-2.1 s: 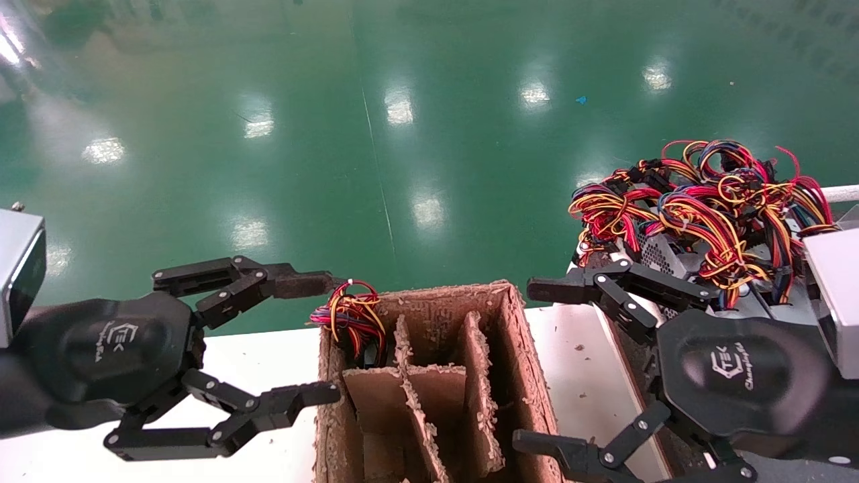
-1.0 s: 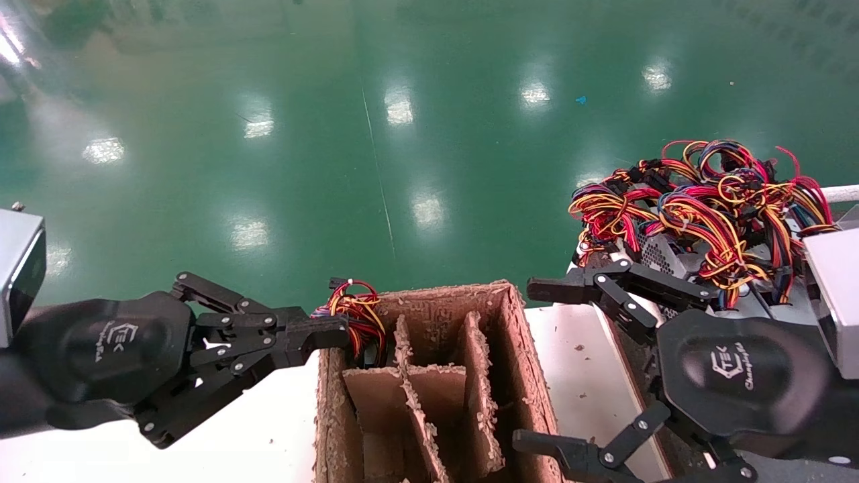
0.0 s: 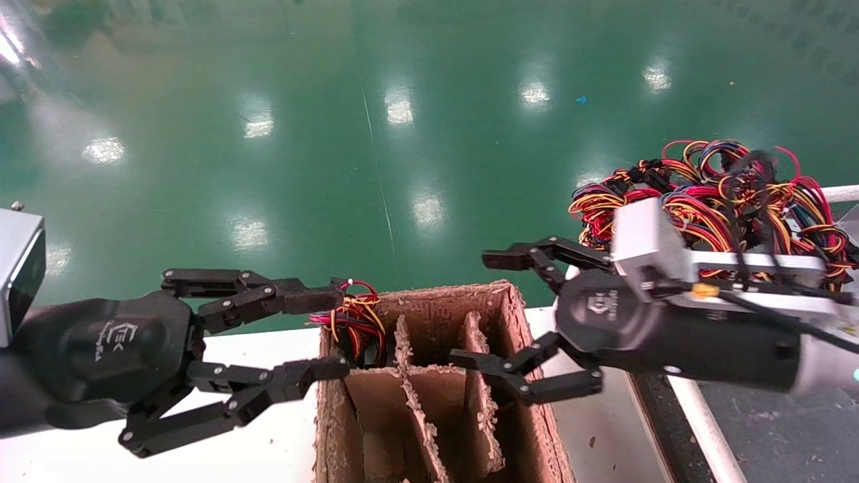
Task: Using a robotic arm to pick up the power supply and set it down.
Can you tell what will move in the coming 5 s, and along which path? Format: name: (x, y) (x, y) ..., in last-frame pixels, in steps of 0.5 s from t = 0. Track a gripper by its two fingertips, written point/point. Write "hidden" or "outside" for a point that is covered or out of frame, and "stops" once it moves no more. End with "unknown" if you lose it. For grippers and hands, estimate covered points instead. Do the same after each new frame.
grey power supply with coloured wires: (366, 353) (366, 353) (366, 353) (366, 353) (366, 353) (365, 354) (364, 351) (373, 321) (437, 252) (566, 223) (681, 283)
robot's left gripper: (342, 352)/(339, 308) (331, 387)/(326, 283) (319, 408)/(314, 271) stops
robot's right gripper: (457, 384)/(475, 302) (421, 365)/(442, 296) (380, 364)/(405, 303) (341, 369)/(367, 315) (331, 358)/(351, 317) (331, 350)/(340, 331) (331, 336)/(334, 329) (346, 282)/(349, 276) (429, 163)/(431, 157) (622, 120)/(625, 112) (759, 198)/(762, 192)

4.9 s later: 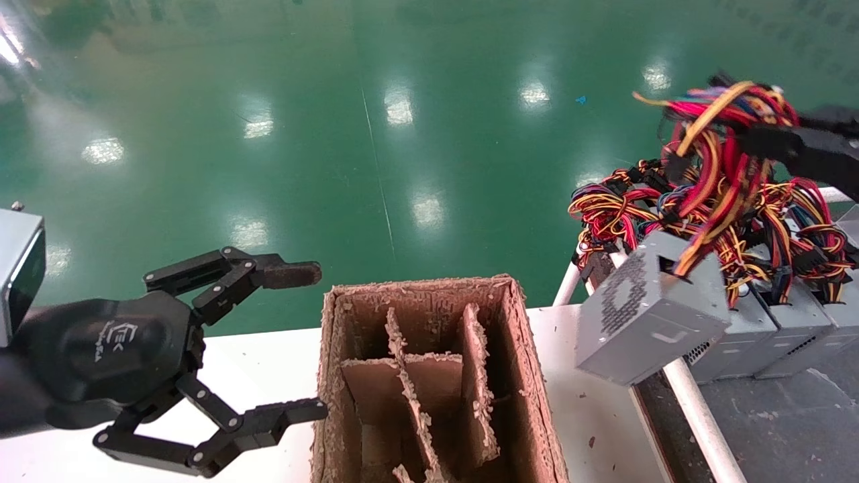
grey power supply with coloured wires: (671, 268) (722, 342) (754, 422) (782, 415) (825, 400) (813, 398) (788, 377) (781, 352) (777, 341) stops
robot's right gripper: (742, 175)/(745, 169) (827, 287)/(828, 279) outside outside outside outside outside (849, 277)/(854, 273) (839, 275)/(847, 268) (782, 268)/(803, 244) (677, 302)/(699, 242)

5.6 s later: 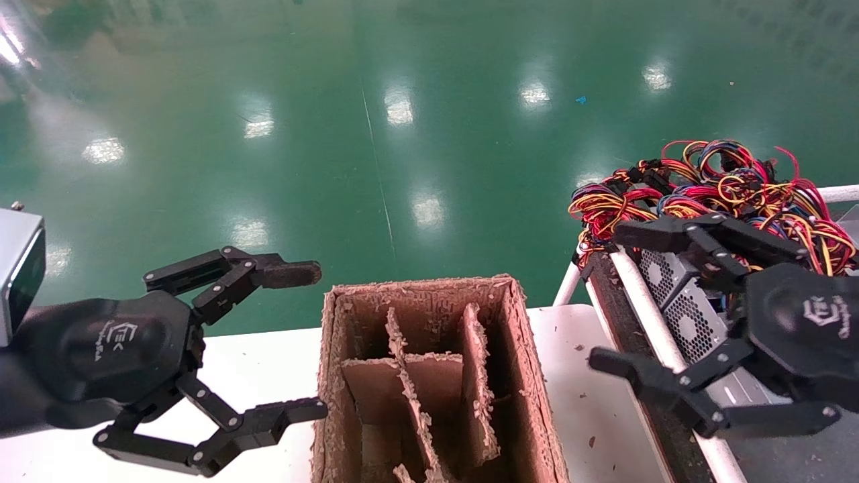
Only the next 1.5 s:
robot's right gripper: (593, 377)/(603, 278) (543, 438)/(545, 319) (518, 465)/(520, 341) (519, 465)/(521, 340)

